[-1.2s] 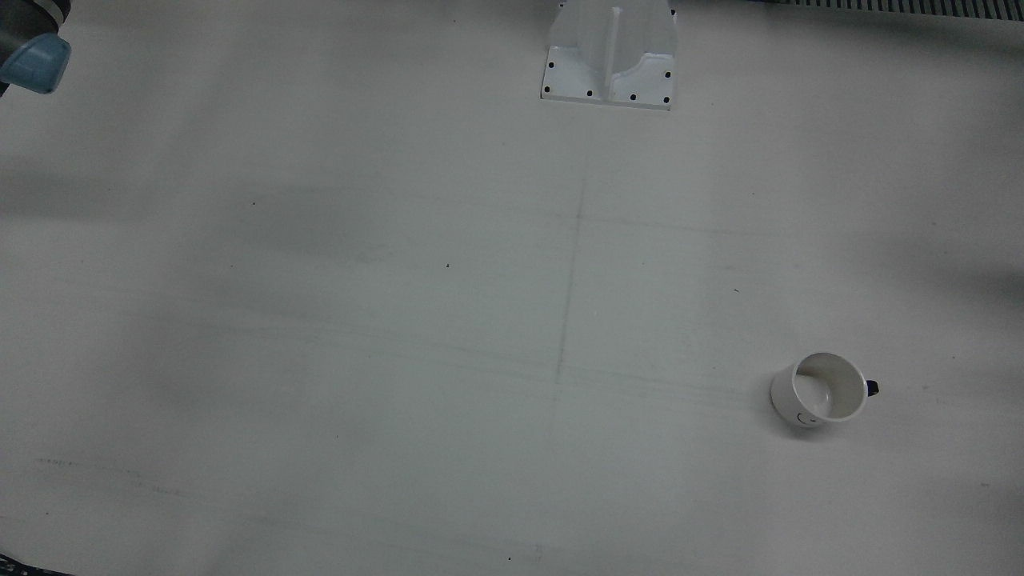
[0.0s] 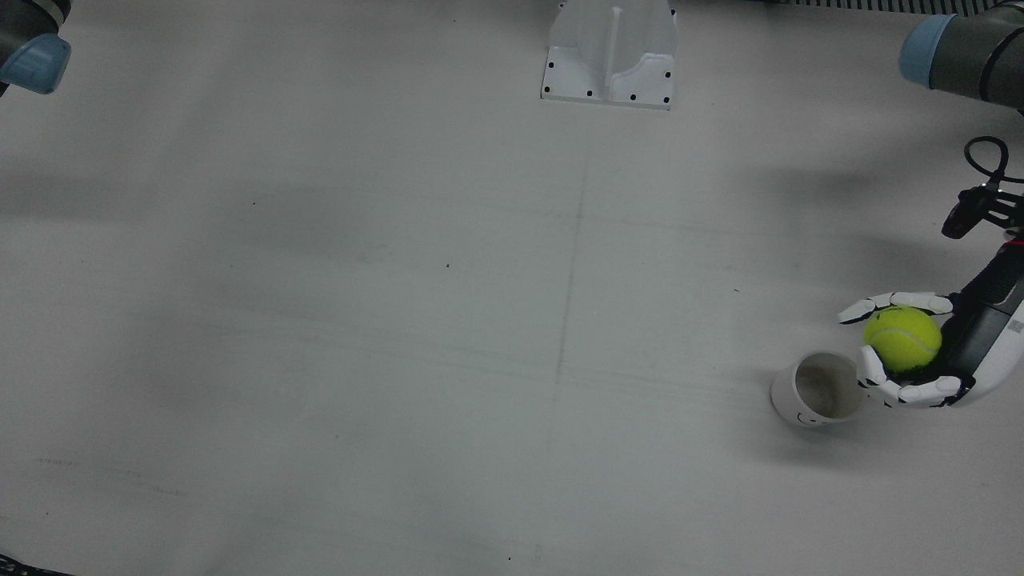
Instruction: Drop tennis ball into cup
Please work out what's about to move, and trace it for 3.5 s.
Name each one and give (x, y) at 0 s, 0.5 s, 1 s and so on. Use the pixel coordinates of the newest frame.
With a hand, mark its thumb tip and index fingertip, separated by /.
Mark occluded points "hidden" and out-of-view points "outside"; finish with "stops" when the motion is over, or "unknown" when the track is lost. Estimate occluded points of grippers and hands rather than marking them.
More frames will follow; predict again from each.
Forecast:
yellow-green tennis ball: (902, 339) (896, 349) (892, 352) (890, 350) (888, 349) (886, 350) (854, 365) (823, 380)
five-fingered robot hand: (842, 318)/(867, 350) (835, 329)/(859, 362) (831, 331)/(856, 388) (830, 327)/(857, 424) (829, 325)/(858, 453) (829, 325)/(861, 461) (841, 322)/(888, 471) (852, 320)/(915, 481)

